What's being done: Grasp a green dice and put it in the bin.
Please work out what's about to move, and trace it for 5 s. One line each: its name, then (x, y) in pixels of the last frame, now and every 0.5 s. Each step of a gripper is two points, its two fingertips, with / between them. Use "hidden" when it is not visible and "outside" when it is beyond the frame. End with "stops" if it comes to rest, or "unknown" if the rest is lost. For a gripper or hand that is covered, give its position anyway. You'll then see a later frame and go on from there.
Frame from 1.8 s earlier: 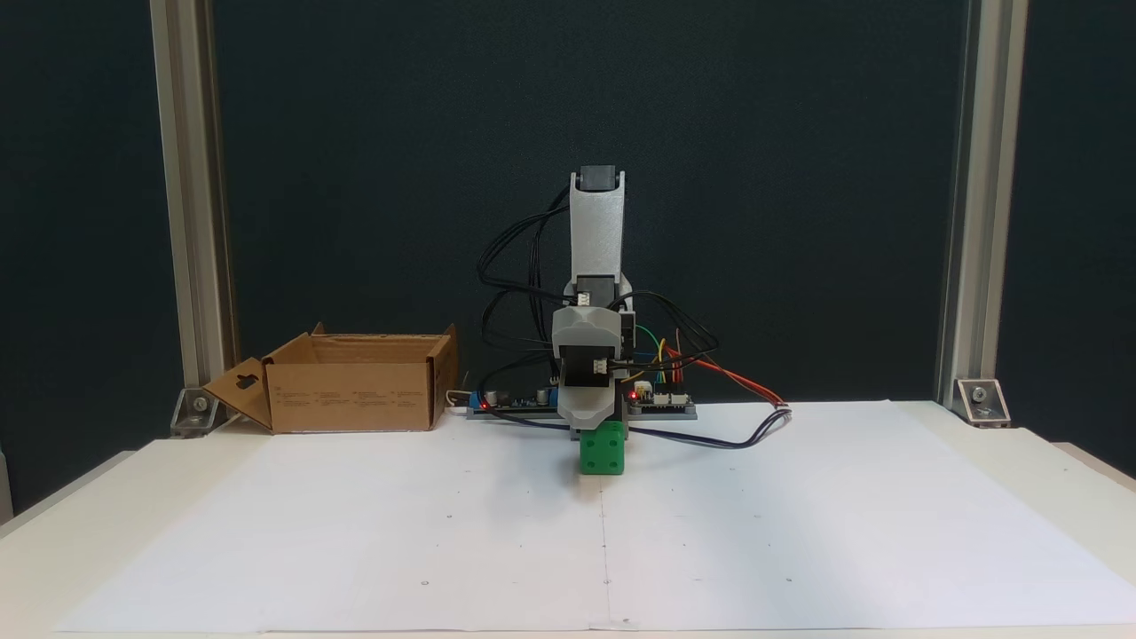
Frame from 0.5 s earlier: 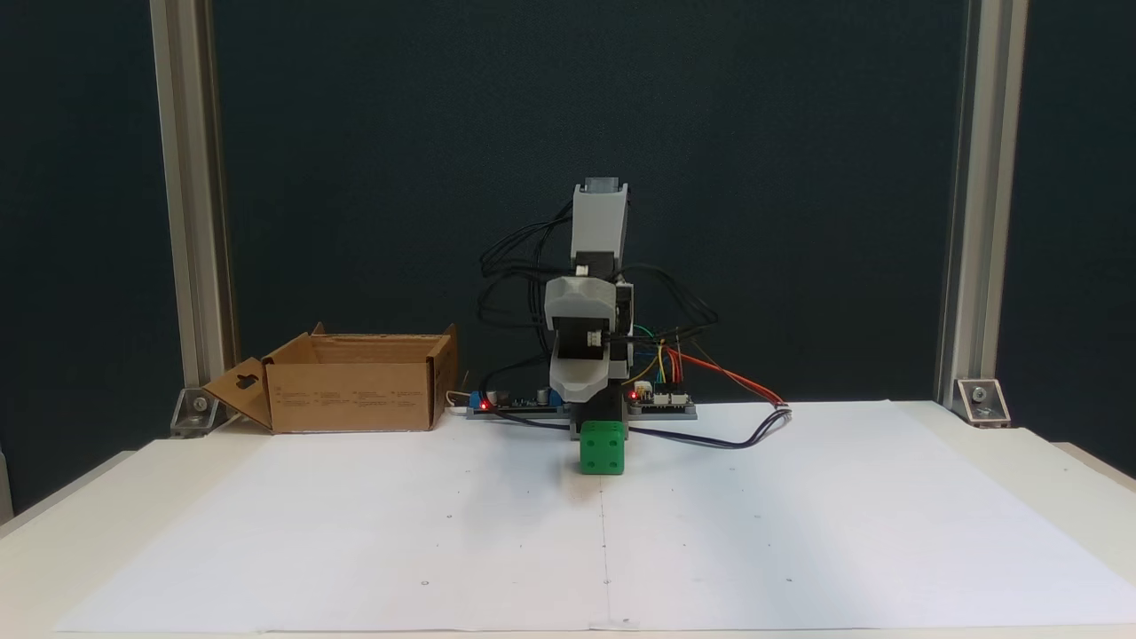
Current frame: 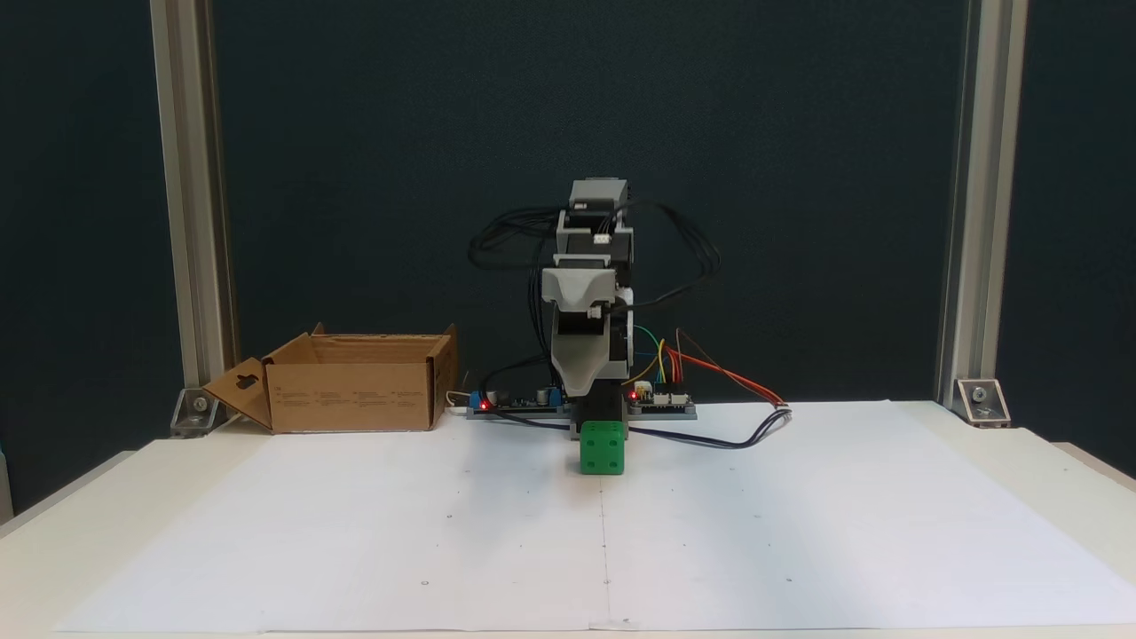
grey robot gripper: (575, 305)/(577, 392) (575, 339)/(586, 369) (577, 348)/(588, 368) (579, 363)/(590, 373) (583, 399)/(592, 400) (587, 413)/(596, 410) (587, 423)/(597, 418) (581, 431)/(597, 425) (586, 441)/(599, 433) (590, 454)/(600, 444) (592, 462)/(600, 451)

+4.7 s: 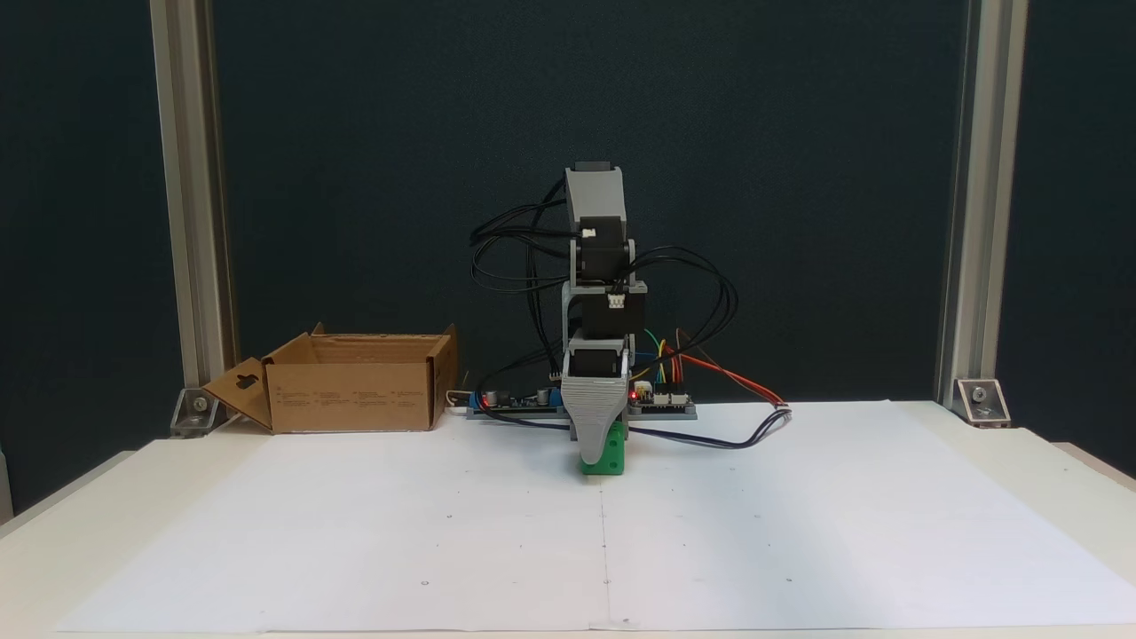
green dice: (602, 447) (602, 447) (603, 446) (597, 426) (564, 327) (459, 305) (362, 301) (364, 339) hidden hidden hidden
grey robot gripper: (591, 460)/(600, 449) (593, 464)/(601, 452) (595, 469)/(601, 454) (588, 451)/(596, 438) (543, 347)/(567, 347) (423, 317)/(469, 327) (332, 301)/(381, 322) (327, 331)/(382, 349) (293, 272)/(356, 319) (372, 241)/(424, 311) (547, 296)/(556, 371)

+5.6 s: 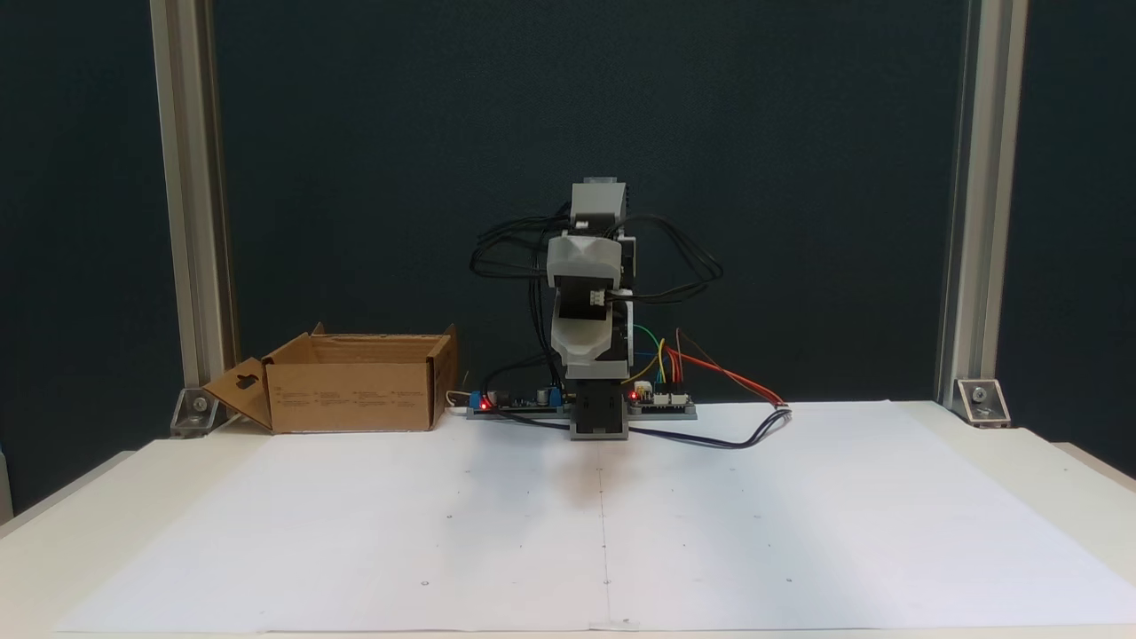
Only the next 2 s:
grey robot gripper: (580, 256)/(580, 355) (582, 270)/(584, 375) (586, 263)/(586, 304) (589, 252)/(589, 275) (603, 254)/(603, 273)

